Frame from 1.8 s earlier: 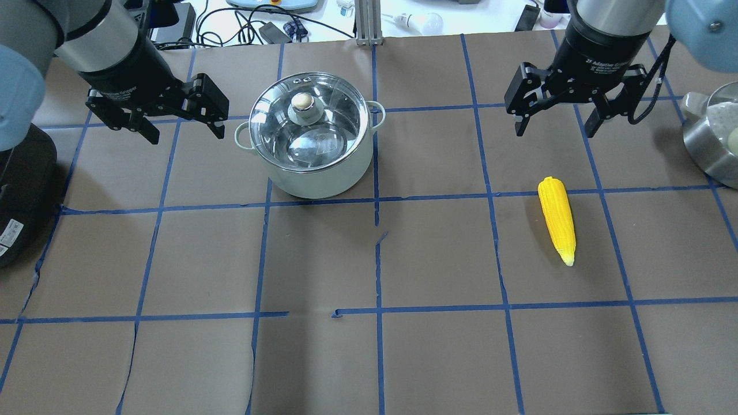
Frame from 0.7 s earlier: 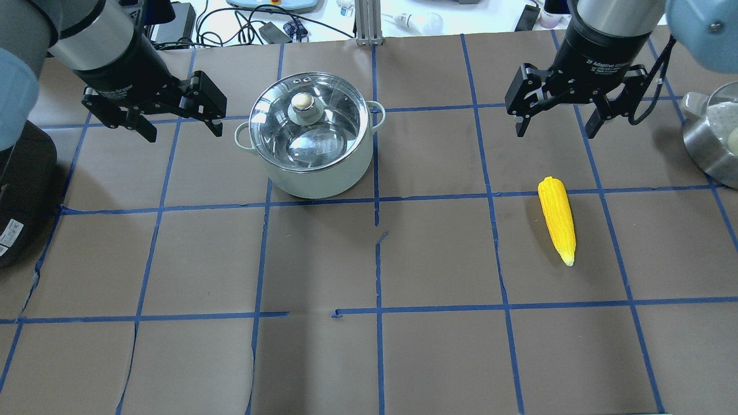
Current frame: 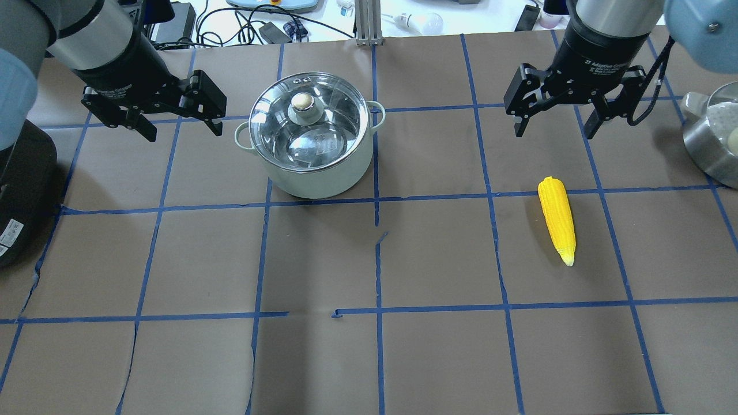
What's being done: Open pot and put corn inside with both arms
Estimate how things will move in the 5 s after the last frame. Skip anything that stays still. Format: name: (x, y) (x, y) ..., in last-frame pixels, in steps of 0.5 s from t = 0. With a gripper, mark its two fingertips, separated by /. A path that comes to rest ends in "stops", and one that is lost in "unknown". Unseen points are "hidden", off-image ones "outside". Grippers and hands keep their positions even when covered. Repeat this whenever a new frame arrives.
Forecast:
robot's left gripper: (158, 137)/(218, 131) (158, 135)/(218, 129) (158, 134)/(218, 128) (157, 134)/(218, 129) (157, 135)/(217, 129) (159, 135)/(219, 130) (179, 116)/(234, 112) (241, 107)/(288, 104) (275, 104)/(319, 99) (279, 109)/(320, 105) (291, 108)/(314, 105)
robot's right gripper: (520, 133)/(583, 135) (520, 133)/(584, 134) (521, 133)/(584, 134) (522, 128)/(585, 131) (524, 127)/(588, 129) (525, 119)/(588, 121) (544, 130)/(602, 133) (551, 155)/(601, 157) (536, 185)/(581, 183) (534, 201)/(576, 198) (539, 209)/(581, 206)

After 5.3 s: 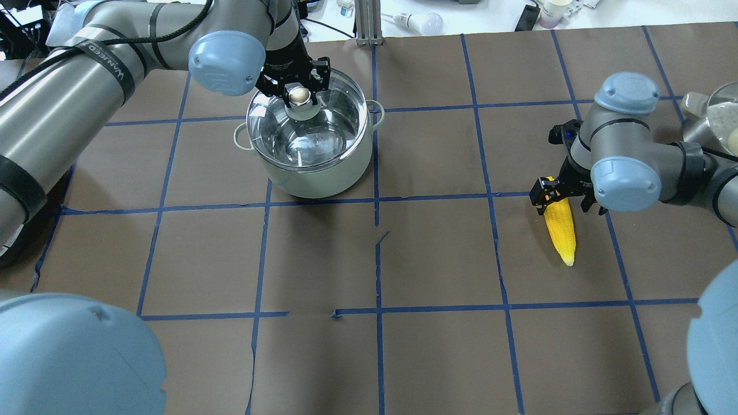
glass pot lid: (307, 118) (272, 104) (196, 124) (168, 149) (159, 159) (156, 173) (159, 186) (161, 200) (166, 209) stops
yellow corn cob: (557, 219) (558, 214) (565, 179) (512, 118) (435, 104) (343, 113) (315, 123) (309, 130) stops
robot's left gripper: (287, 99)/(311, 96) (239, 85)/(263, 84) (178, 110)/(202, 109) (147, 137)/(171, 137) (139, 148)/(162, 149) (137, 158)/(159, 158) (142, 175)/(164, 176) (143, 192)/(164, 192) (139, 194)/(170, 194) (123, 174)/(165, 173) (141, 119)/(194, 114)
robot's right gripper: (541, 211)/(580, 209) (546, 211)/(567, 211) (554, 169)/(575, 169) (489, 101)/(513, 101) (384, 91)/(402, 88) (328, 103)/(345, 99) (303, 109)/(320, 105) (288, 115)/(330, 103) (320, 97)/(365, 85) (396, 86)/(447, 78) (466, 111)/(522, 103)

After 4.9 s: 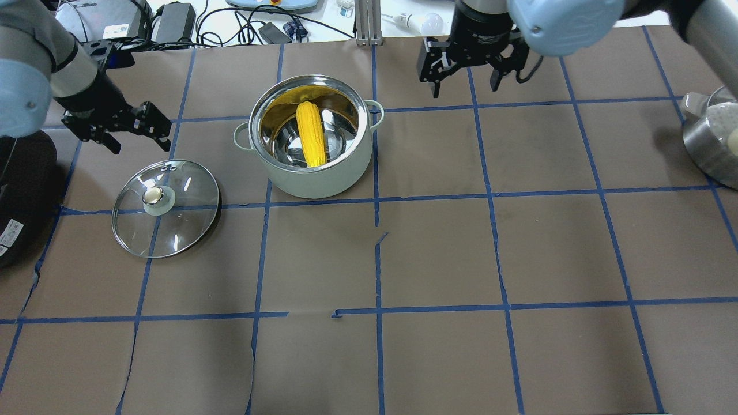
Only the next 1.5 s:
robot's left gripper: (130, 132)/(180, 128) (179, 103)/(237, 101) (182, 116)/(243, 115) (182, 121)/(242, 120)
robot's right gripper: (457, 103)/(512, 96) (488, 134)/(547, 127) (513, 142)/(575, 138) (515, 144)/(577, 140)

